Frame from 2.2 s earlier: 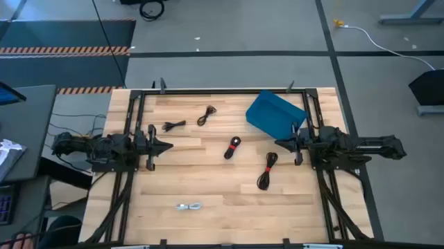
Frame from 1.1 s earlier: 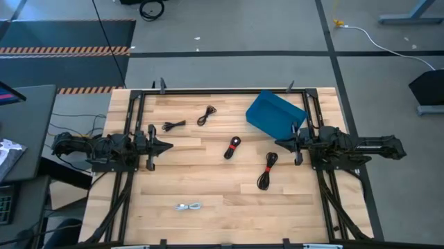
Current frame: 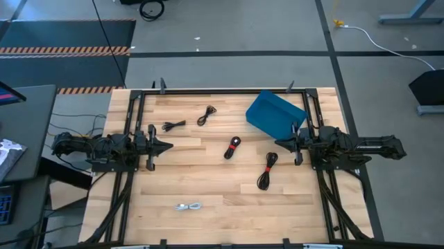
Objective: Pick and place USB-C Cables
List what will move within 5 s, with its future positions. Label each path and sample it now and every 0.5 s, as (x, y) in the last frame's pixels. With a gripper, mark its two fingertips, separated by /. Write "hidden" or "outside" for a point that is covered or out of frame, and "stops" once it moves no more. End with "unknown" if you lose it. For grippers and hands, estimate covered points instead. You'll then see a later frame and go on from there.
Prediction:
robot's left gripper: (173, 146)/(173, 146) (173, 146)/(173, 146) (173, 145)/(173, 146) (173, 145)/(173, 145) (171, 142)/(171, 142) (168, 140)/(167, 145) (176, 135)/(176, 145) (185, 139)/(185, 149) (185, 135)/(185, 146) stops
robot's right gripper: (275, 142)/(275, 142) (275, 142)/(275, 142) (275, 142)/(275, 142) (275, 142)/(275, 141) (284, 126)/(284, 125) (281, 127)/(280, 125) (258, 148)/(258, 142) (268, 174)/(266, 168) (271, 175)/(267, 170) (270, 175)/(266, 172) (256, 168)/(256, 166)

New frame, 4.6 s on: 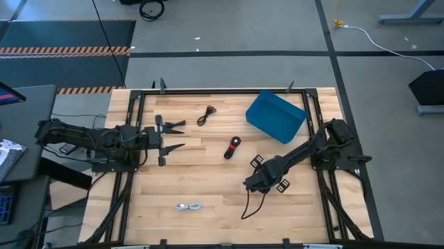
large black cable with red tie: (267, 171) (260, 161) (267, 128) (272, 111) (278, 109) (275, 111) stops
small black cable with red tie: (232, 147) (232, 147) (232, 147) (232, 147) (232, 147) (232, 147) (232, 147) (232, 147) (232, 147) (236, 144) (261, 119)
robot's left gripper: (184, 133)/(185, 144) (184, 133)/(185, 144) (184, 134)/(185, 144) (184, 134)/(185, 144) (184, 134)/(185, 145) (184, 135)/(185, 145) (184, 135)/(185, 145) (184, 139)/(185, 149) stops
robot's right gripper: (268, 175)/(265, 172) (253, 157)/(252, 155) (262, 125)/(262, 124) (269, 109)/(270, 108) (277, 109)/(278, 107) (275, 107)/(279, 101) (256, 122)/(256, 114) (238, 142)/(234, 135) (233, 150)/(229, 144) (235, 145)/(234, 143) (256, 109)/(256, 107)

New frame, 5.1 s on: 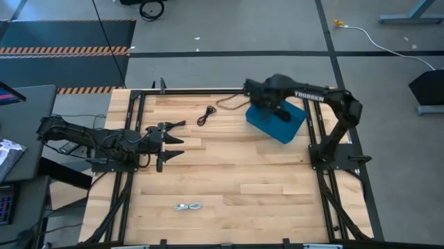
small black cable with red tie: (267, 113) (272, 110) (269, 118) (268, 122) stops
robot's left gripper: (184, 142)/(184, 152) (183, 144)/(184, 153) (183, 144)/(183, 154) (182, 138)/(184, 147) (177, 133)/(181, 141) (178, 133)/(181, 141) (166, 125)/(171, 129) (169, 124)/(175, 130) (165, 124)/(169, 133) (172, 119)/(175, 129) (172, 122)/(174, 130)
robot's right gripper: (267, 107)/(268, 105) (274, 109)/(276, 106) (267, 112)/(273, 102) (227, 114)/(226, 102) (217, 110)/(218, 99) (215, 112)/(217, 103) (217, 119)/(220, 110) (223, 126)/(223, 116) (240, 136)/(238, 125) (245, 135)/(242, 123) (247, 138)/(244, 127)

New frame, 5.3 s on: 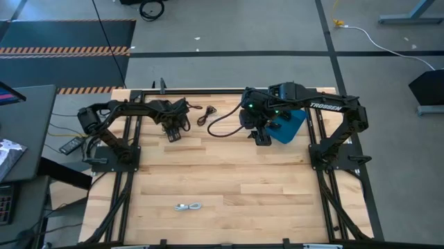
thin black bundled cable: (173, 125) (195, 118) (224, 114) (237, 119) (241, 129) (243, 134) (246, 132) (261, 124) (278, 129) stops
robot's left gripper: (172, 125)/(174, 130) (193, 119)/(194, 121) (229, 114)/(229, 116) (240, 116)/(240, 118) (242, 133)/(241, 135) (242, 135)/(241, 137) (242, 133)/(241, 136) (219, 101)/(220, 110) (201, 99)/(202, 108) (203, 98)/(206, 106) (201, 106)/(205, 113)
robot's right gripper: (248, 139)/(246, 128) (267, 139)/(266, 128) (277, 130)/(280, 119) (272, 135)/(275, 123) (254, 136)/(252, 123) (248, 138)/(246, 126) (247, 134)/(247, 132) (267, 120)/(267, 119) (277, 119)/(277, 118) (282, 122)/(286, 111) (267, 117)/(272, 105)

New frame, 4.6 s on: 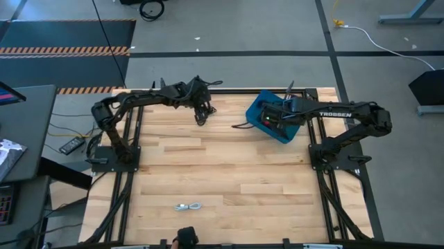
black figure-eight cable: (206, 116) (206, 116) (206, 116) (206, 116) (211, 116) (219, 117) (226, 118) (231, 120) (232, 123) (237, 125) (255, 126)
robot's left gripper: (203, 100)/(206, 108) (200, 108)/(204, 114) (201, 114)/(203, 118) (202, 116)/(203, 116) (201, 114)/(204, 121) (201, 117)/(204, 122) (215, 121)/(215, 122) (229, 121)/(229, 121) (233, 125)/(233, 125) (232, 124)/(232, 127) (213, 115)/(215, 124)
robot's right gripper: (278, 121)/(282, 109) (267, 117)/(272, 105) (267, 118)/(272, 105) (268, 117)/(272, 105) (268, 118)/(272, 106) (268, 118)/(272, 106) (256, 121)/(260, 109) (245, 122)/(248, 110) (241, 125)/(244, 113) (244, 120)/(244, 119) (269, 112)/(270, 111)

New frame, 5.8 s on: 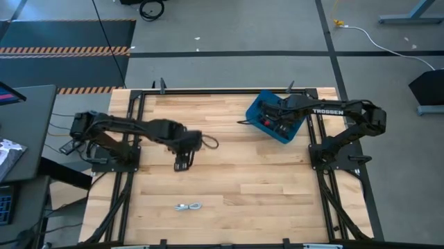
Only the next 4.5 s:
white bundled cable: (188, 207) (188, 207) (188, 207) (190, 205) (196, 190) (206, 175) (221, 160) (230, 150) (238, 142) (256, 127)
robot's left gripper: (187, 150)/(187, 159) (184, 182)/(184, 193) (180, 198)/(180, 209) (184, 197)/(184, 208) (189, 193)/(189, 197) (217, 164)/(217, 165) (226, 148)/(226, 150) (227, 150)/(228, 151) (224, 148)/(225, 153) (201, 140)/(203, 149)
robot's right gripper: (284, 126)/(292, 113) (263, 136)/(269, 123) (260, 150)/(266, 136) (260, 152)/(266, 138) (255, 152)/(260, 138) (244, 159)/(244, 142) (238, 162)/(237, 144) (235, 156)/(235, 142) (235, 151)/(235, 150) (264, 125)/(264, 124)

